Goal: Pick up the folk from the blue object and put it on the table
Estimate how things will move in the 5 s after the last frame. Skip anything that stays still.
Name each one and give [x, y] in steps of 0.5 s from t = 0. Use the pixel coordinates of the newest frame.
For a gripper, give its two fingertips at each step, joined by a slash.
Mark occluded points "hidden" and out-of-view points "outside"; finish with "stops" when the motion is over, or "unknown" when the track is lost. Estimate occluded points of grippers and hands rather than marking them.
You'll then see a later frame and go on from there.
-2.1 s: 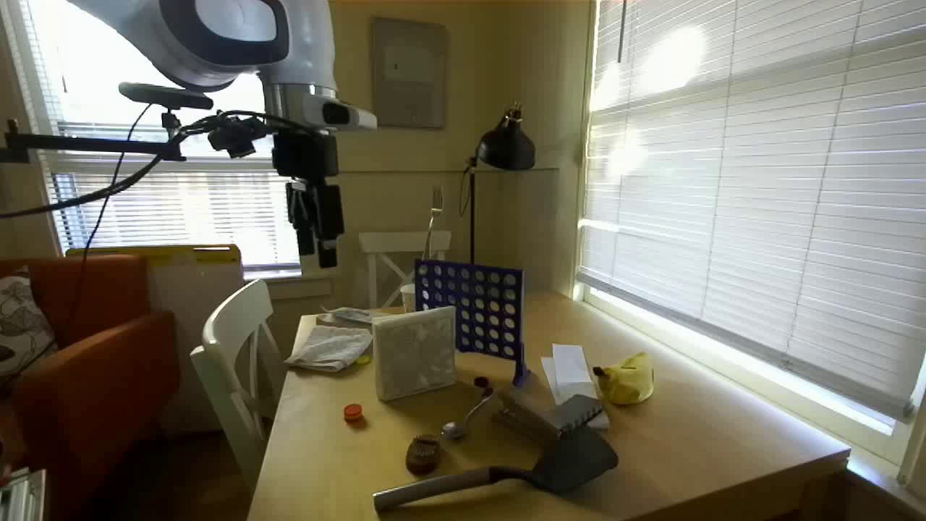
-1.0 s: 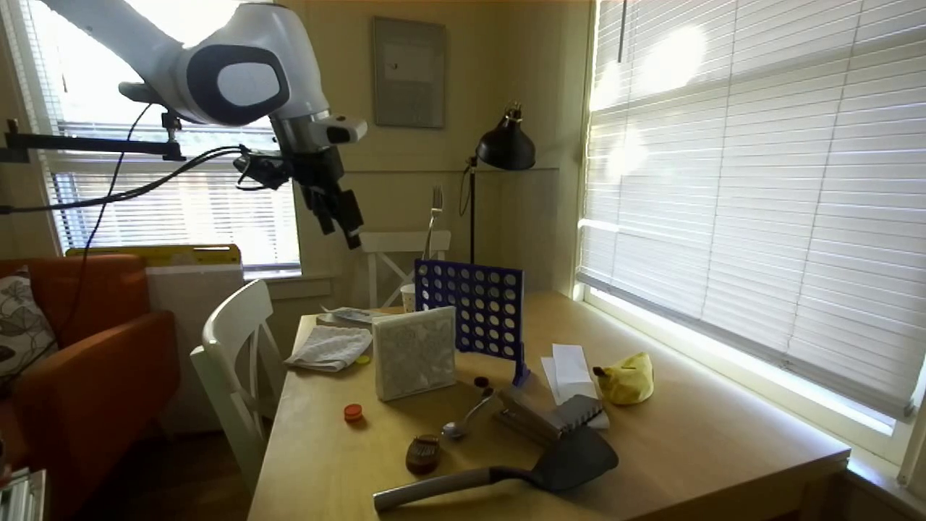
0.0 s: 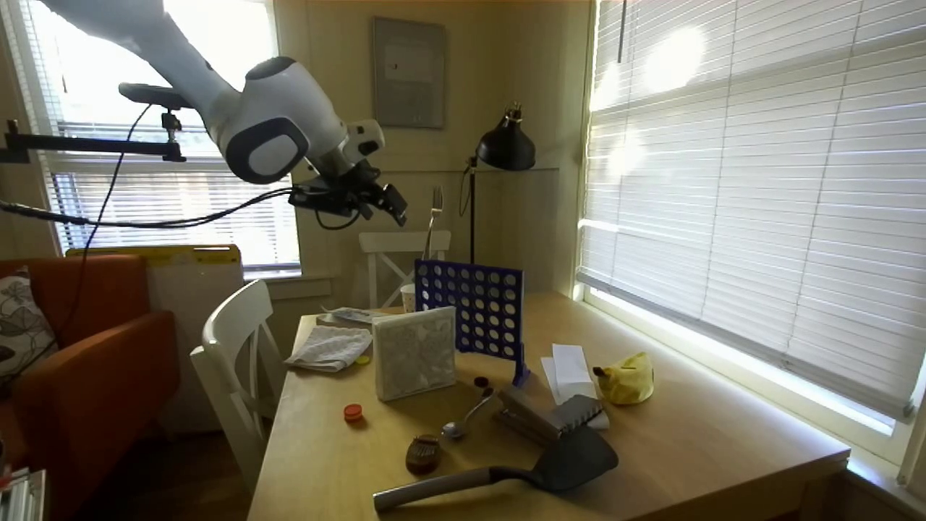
gripper: [402, 223]/[371, 217] [403, 222]/[372, 216] [416, 202]/[385, 197] [434, 211]/[403, 207] [443, 222]/[412, 216] [438, 230]/[420, 226] [429, 224]/[429, 224] [431, 202]/[431, 201] [435, 195]/[432, 194] [440, 235]/[420, 230] [432, 216]/[401, 207]

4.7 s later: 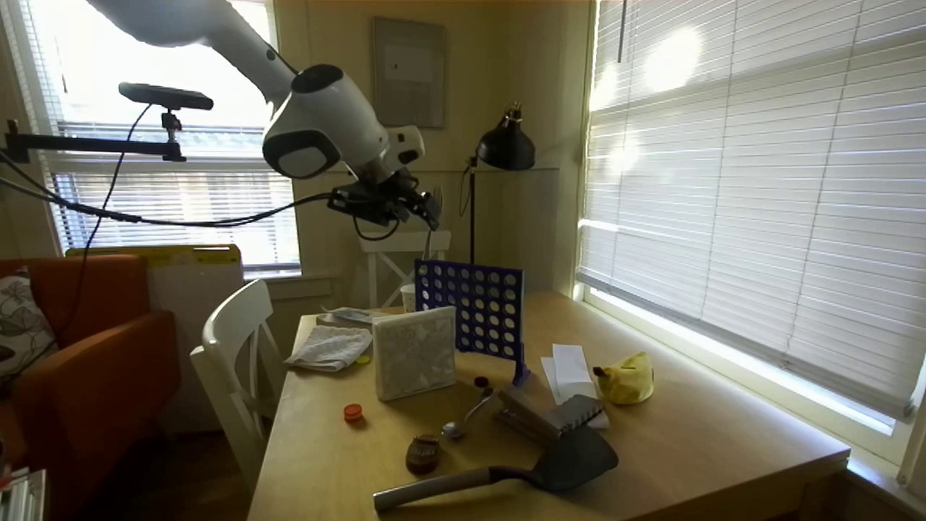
silver fork: [431, 223] [431, 223] [431, 223] [431, 223] [430, 222] [428, 221] [426, 205] [407, 216] [377, 254] [359, 279] [347, 305]
gripper: [435, 229]/[409, 221] [432, 210]/[401, 201] [437, 218]/[407, 210] [439, 226]/[413, 219] [436, 226]/[425, 223] [435, 220]/[432, 220] [432, 197]/[429, 196] [421, 203]/[417, 203] [376, 242]/[372, 242] [360, 261]/[356, 261] [360, 298]/[357, 297]

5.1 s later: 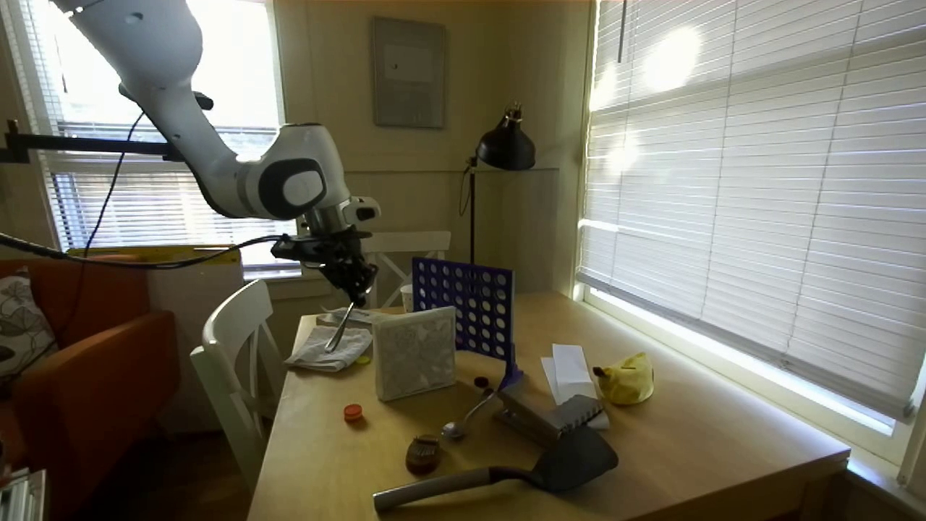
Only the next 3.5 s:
silver fork: [347, 313] [347, 341] [343, 367] [336, 385] [331, 399] stops
gripper: [362, 305]/[358, 304] [365, 330]/[362, 330] [361, 353]/[357, 352] [351, 373]/[348, 372] [349, 384]/[343, 384] [355, 372]/[331, 370] [342, 293]/[315, 291] unknown

